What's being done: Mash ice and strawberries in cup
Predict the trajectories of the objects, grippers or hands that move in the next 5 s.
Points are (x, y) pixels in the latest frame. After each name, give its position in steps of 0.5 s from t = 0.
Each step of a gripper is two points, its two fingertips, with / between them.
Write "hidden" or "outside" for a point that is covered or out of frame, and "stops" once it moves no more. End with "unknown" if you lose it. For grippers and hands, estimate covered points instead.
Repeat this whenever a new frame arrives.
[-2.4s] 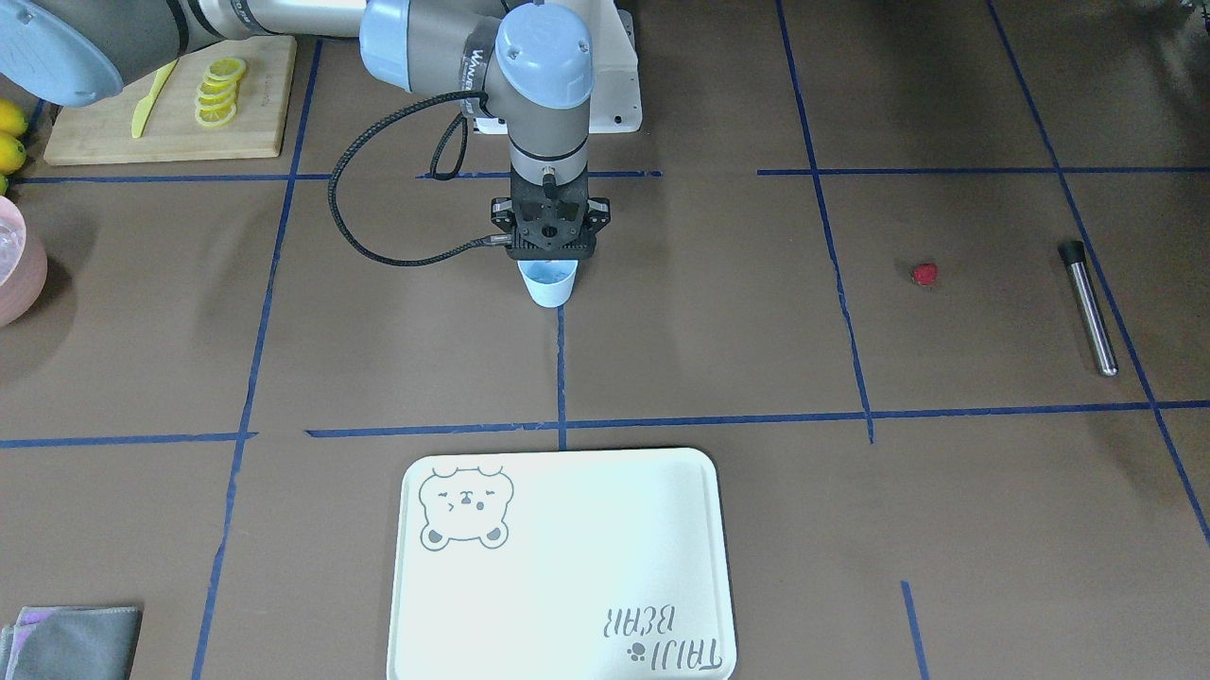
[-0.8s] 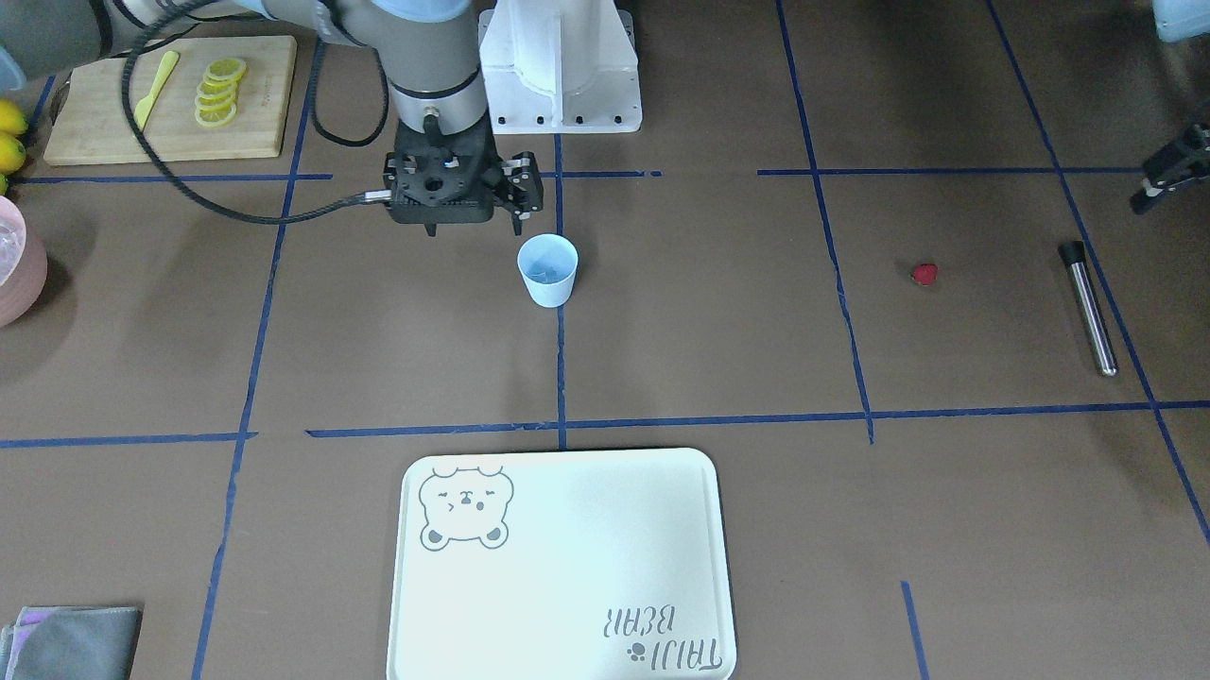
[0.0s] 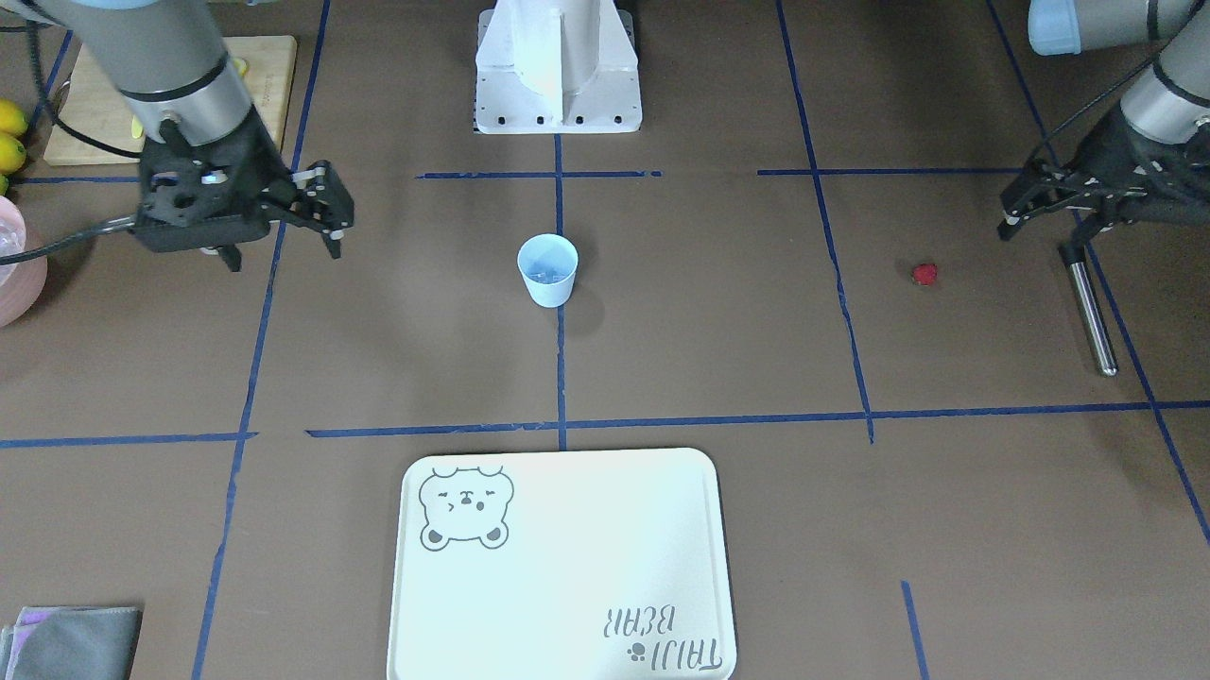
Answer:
robot's left gripper: (1040, 267)/(975, 261) (975, 296)/(917, 290) (966, 287)/(909, 282) (958, 282)/(906, 276) (948, 281)/(903, 276) (945, 282)/(905, 277) (945, 282)/(906, 277) (943, 282)/(907, 278) (939, 281)/(907, 277) stops
robot's right gripper: (237, 265)/(141, 281) (166, 270)/(66, 287) (165, 270)/(65, 287) (167, 268)/(69, 286) (166, 268)/(68, 285) (166, 268)/(68, 285) (167, 267)/(69, 284) (166, 267)/(68, 284) (162, 263)/(64, 281) stops

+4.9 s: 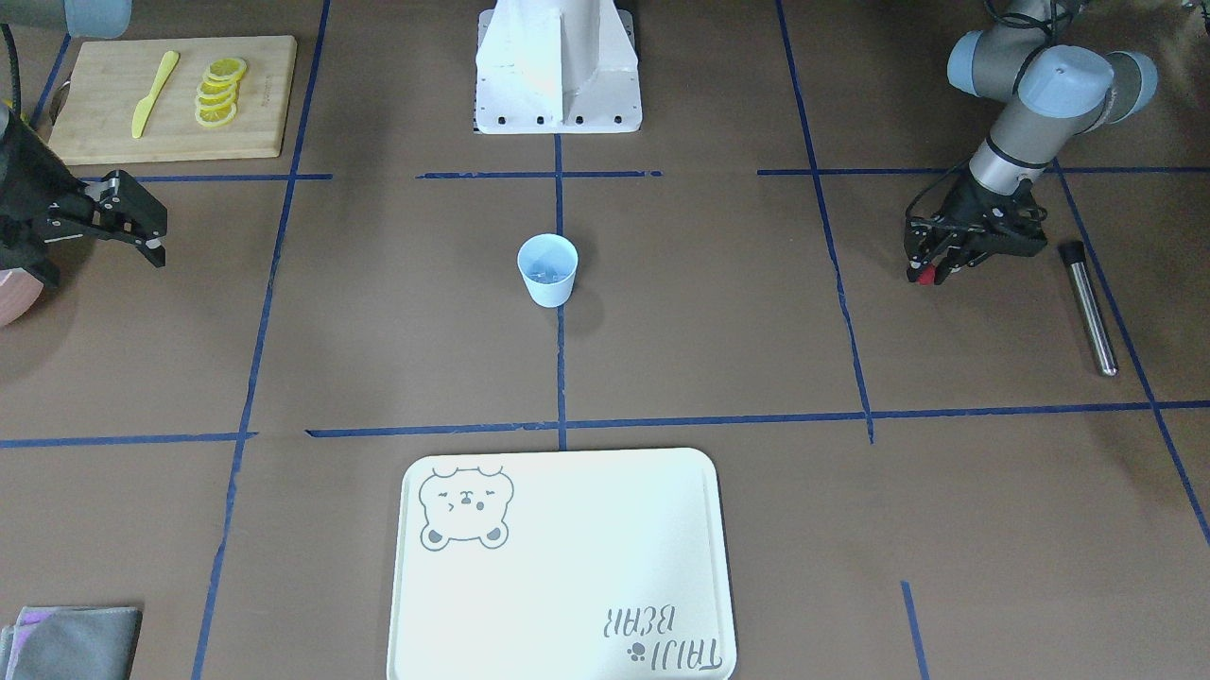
red strawberry: (925, 274) (895, 249) (795, 222) (695, 194) (577, 224) (552, 237) (548, 244) (551, 258) (556, 268) stops
robot's left gripper: (932, 281)/(909, 278) (915, 261)/(896, 258) (869, 218)/(848, 215) (715, 199)/(692, 198) (585, 223)/(562, 223) (558, 250)/(536, 249) (559, 253)/(537, 252) (560, 252)/(536, 251) (575, 250)/(527, 248) (659, 242)/(590, 237) (773, 249)/(700, 241)
robot's right gripper: (158, 263)/(60, 280) (152, 263)/(53, 280) (125, 264)/(25, 280) (33, 266)/outside outside outside outside outside outside outside outside

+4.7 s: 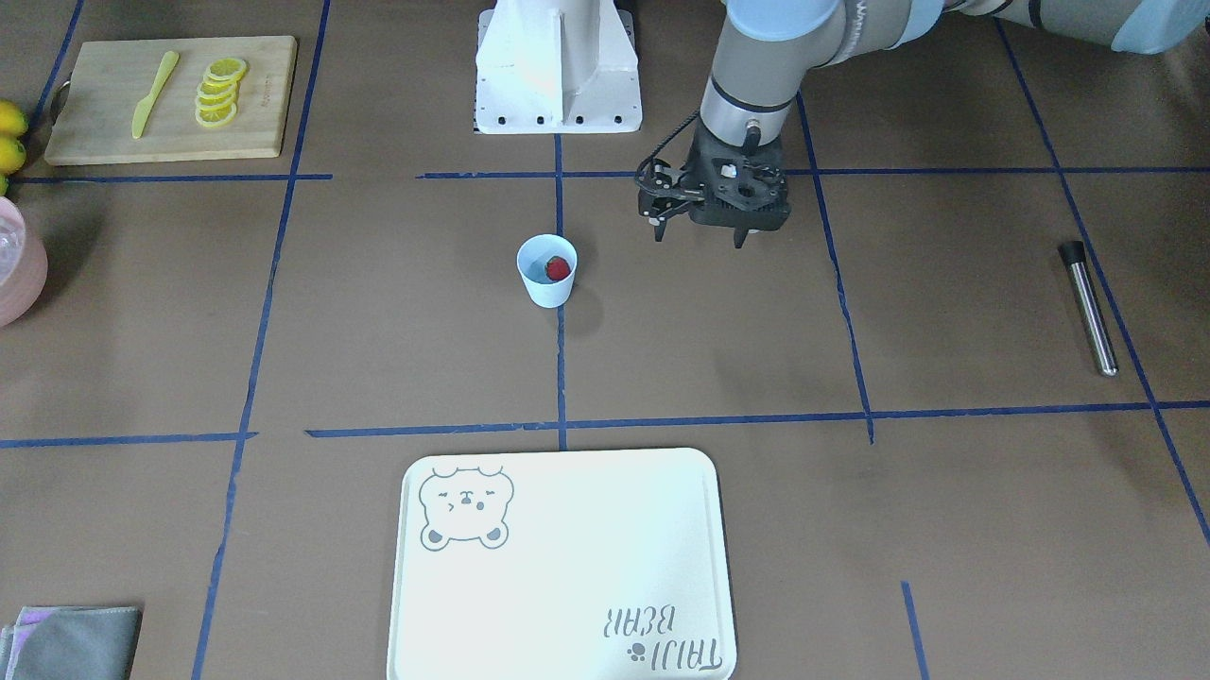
robot's left gripper: (712, 243)/(641, 236) (834, 259)/(761, 248) (975, 274)/(899, 261) (1115, 298)/(1039, 282) (1173, 332)/(1100, 319) (1181, 339)/(1116, 335) (1163, 342)/(1101, 340) (1145, 343)/(1083, 341) (1142, 343)/(1082, 341) (1135, 343)/(1076, 340) (1125, 342)/(1069, 339)

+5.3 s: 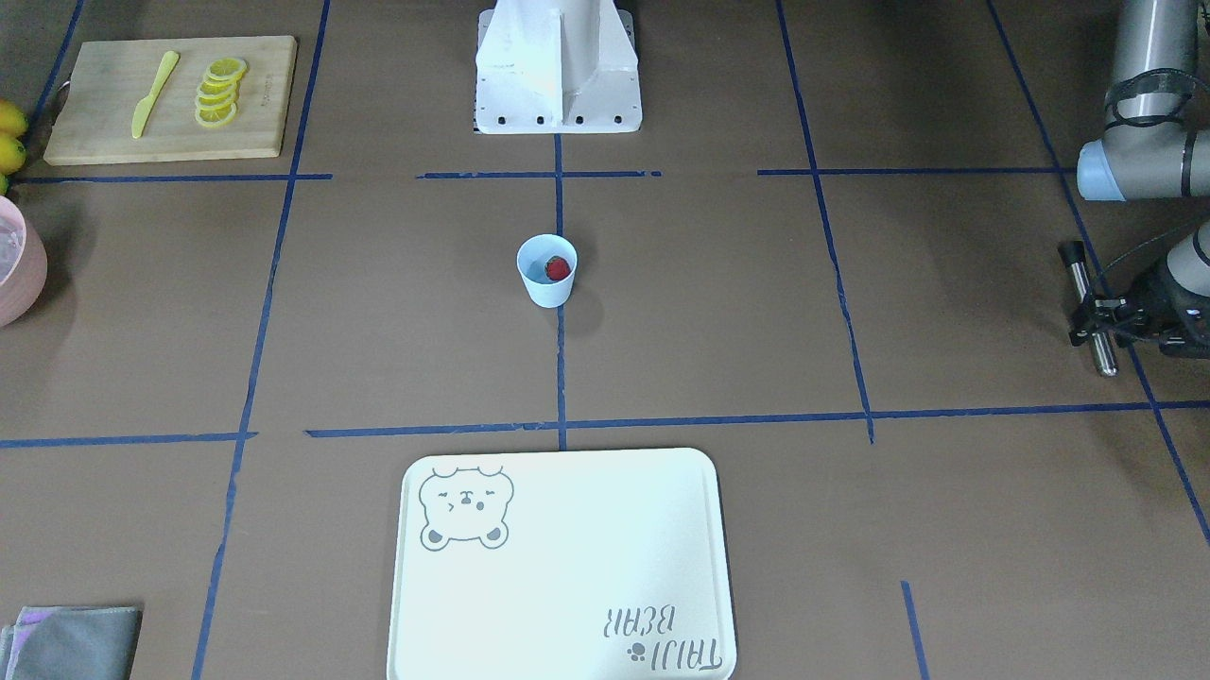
steel muddler with black tip: (1089, 308) (1088, 308) (1088, 308) (1087, 308) (1072, 330) (1033, 342) (928, 322) (807, 287) (676, 241) (602, 226) (577, 228)
robot's left gripper: (1120, 342)/(1070, 340) (1107, 343)/(1077, 341) (1092, 340)/(1073, 339) (1095, 346)/(1075, 342) (1107, 362)/(1083, 356) (1049, 387)/(1022, 374) (937, 355)/(912, 337) (734, 273)/(716, 250) (659, 245)/(644, 220) (613, 225)/(599, 200) (587, 240)/(573, 217)

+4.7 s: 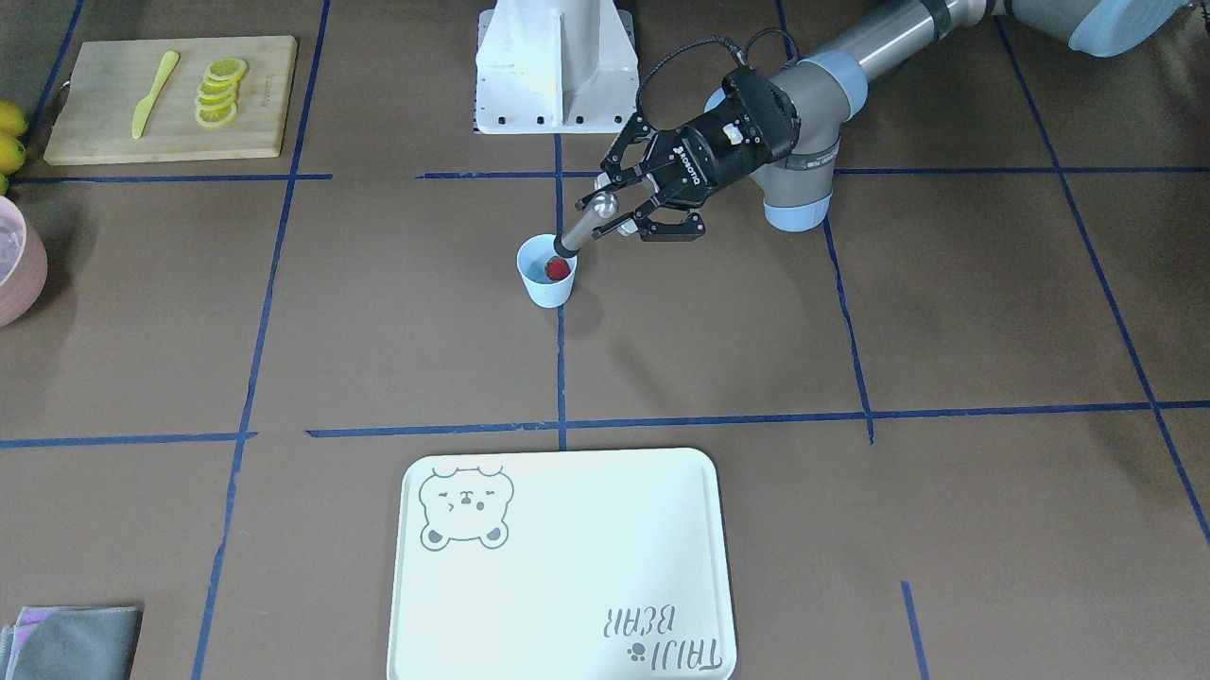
steel muddler with black tip: (582, 227) (573, 229) (563, 231) (556, 236) (554, 243) (552, 251) (550, 256) (551, 258) stops
robot's left gripper: (594, 230)/(580, 206) (582, 245)/(568, 222) (567, 241)/(553, 219) (559, 238)/(545, 217) (554, 246)/(540, 226) (554, 254)/(540, 234) (551, 265)/(537, 245) (551, 268)/(537, 249) (552, 269)/(538, 250) (554, 272)/(540, 253) (546, 266)/(532, 247)

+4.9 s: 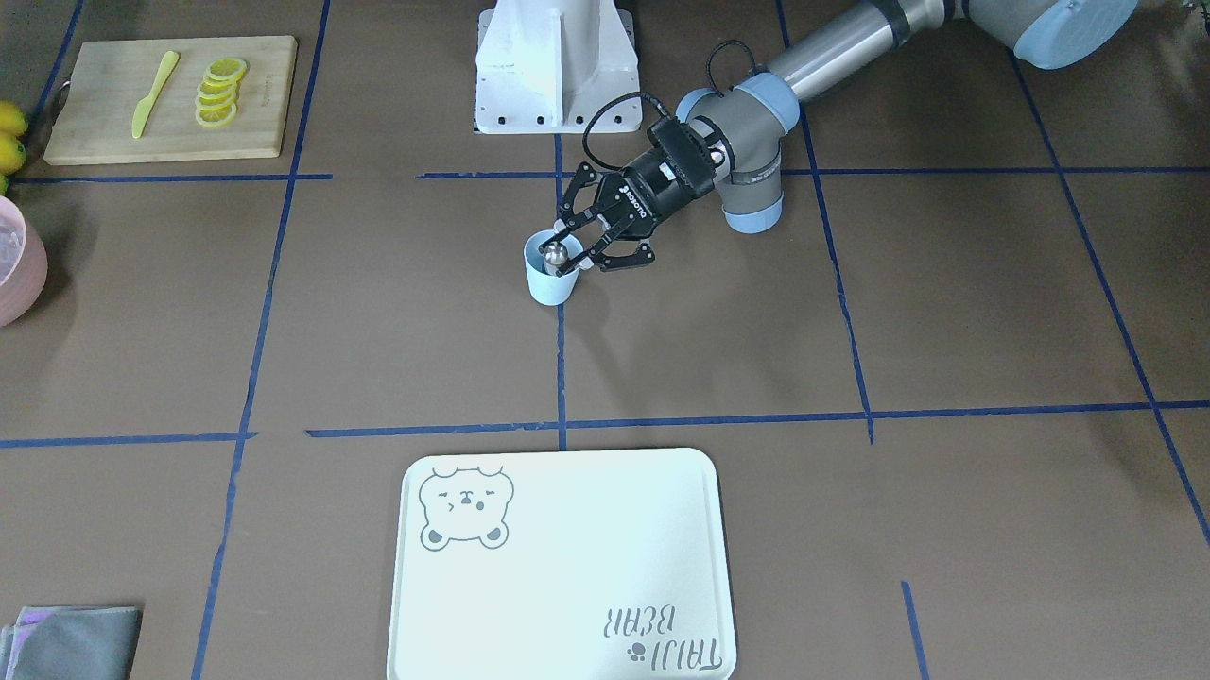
steel muddler with black tip: (554, 263) (577, 257) (599, 251) (698, 256) (875, 273) (1014, 286) (1046, 287) (1077, 289) (1085, 292) stops
robot's left gripper: (551, 270)/(536, 251) (528, 241)/(513, 220) (550, 231)/(532, 208) (719, 320)/(698, 299) (919, 359)/(899, 345) (1019, 330)/(1003, 324) (1070, 328)/(1055, 326) (1100, 326)/(1085, 325) (1112, 332)/(1095, 331) stops

